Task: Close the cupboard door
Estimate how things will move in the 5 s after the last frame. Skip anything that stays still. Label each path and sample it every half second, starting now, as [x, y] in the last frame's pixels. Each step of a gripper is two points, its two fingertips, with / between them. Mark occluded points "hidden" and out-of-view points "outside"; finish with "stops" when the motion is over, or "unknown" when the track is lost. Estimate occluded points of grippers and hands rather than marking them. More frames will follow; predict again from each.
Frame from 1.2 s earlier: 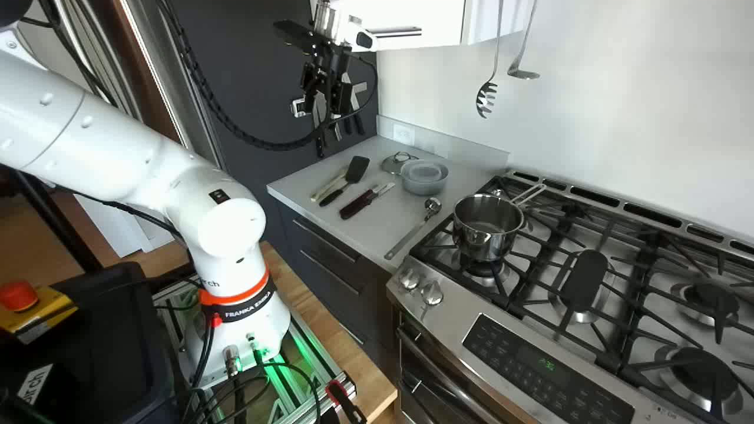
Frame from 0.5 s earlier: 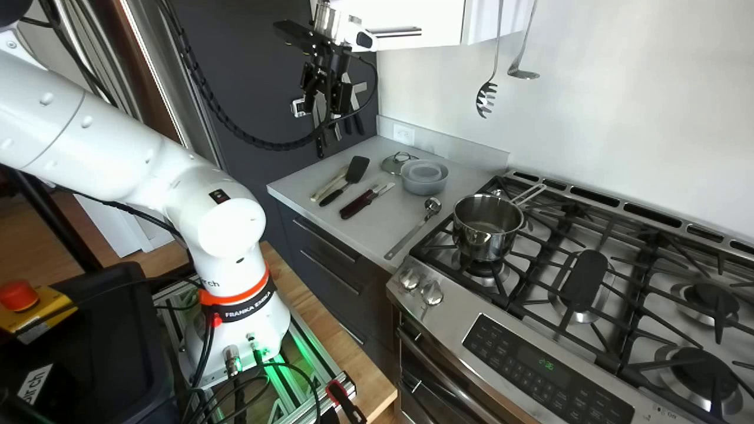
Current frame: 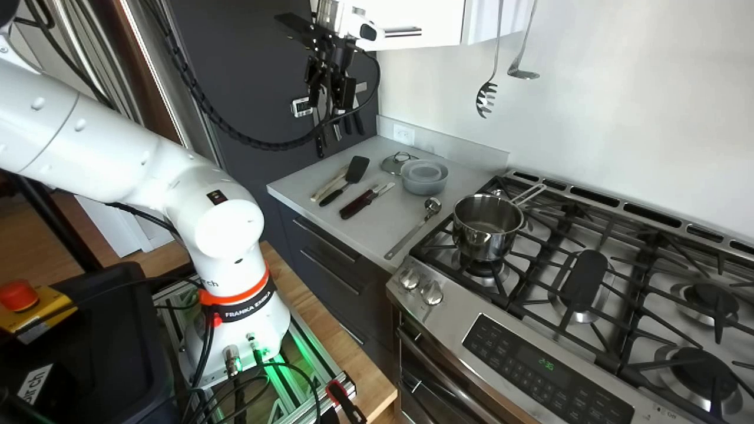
gripper: [335, 125]/[314, 110] [339, 90]/[319, 68] [343, 81]/[324, 56] [367, 47]/[353, 12] [375, 36]/outside [370, 20]/outside [368, 1]/outside outside outside [364, 3]/outside outside

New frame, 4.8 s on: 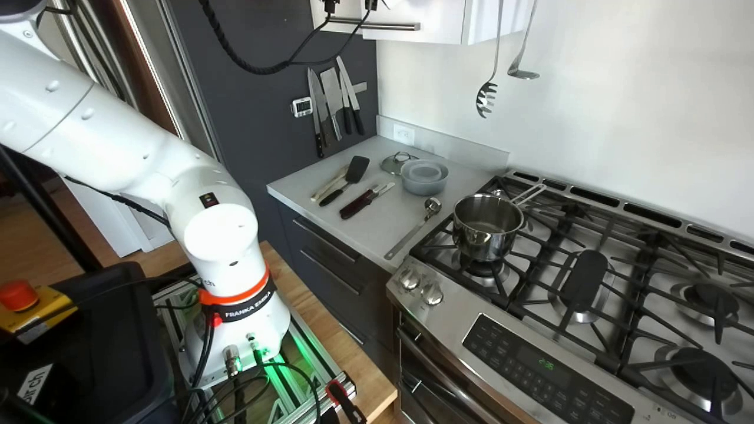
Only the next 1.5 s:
gripper: outside outside [392, 1]/outside outside

